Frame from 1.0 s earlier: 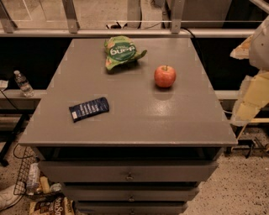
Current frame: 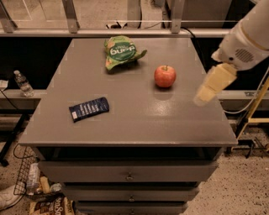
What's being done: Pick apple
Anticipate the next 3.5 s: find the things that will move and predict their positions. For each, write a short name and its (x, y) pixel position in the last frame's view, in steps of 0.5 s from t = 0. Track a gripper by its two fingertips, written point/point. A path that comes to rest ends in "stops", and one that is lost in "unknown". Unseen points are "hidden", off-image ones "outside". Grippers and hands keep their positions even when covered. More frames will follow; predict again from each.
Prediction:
red apple: (165, 76) (165, 76) (165, 76) (165, 76) (165, 76) (164, 77) (160, 79) (164, 68)
robot gripper: (198, 102)/(214, 57) (184, 96)/(203, 55) (170, 89)/(192, 54) (158, 85)/(182, 54) (155, 87)/(176, 58) (153, 87)/(170, 64) (153, 85)/(163, 70) (158, 77)/(165, 59)

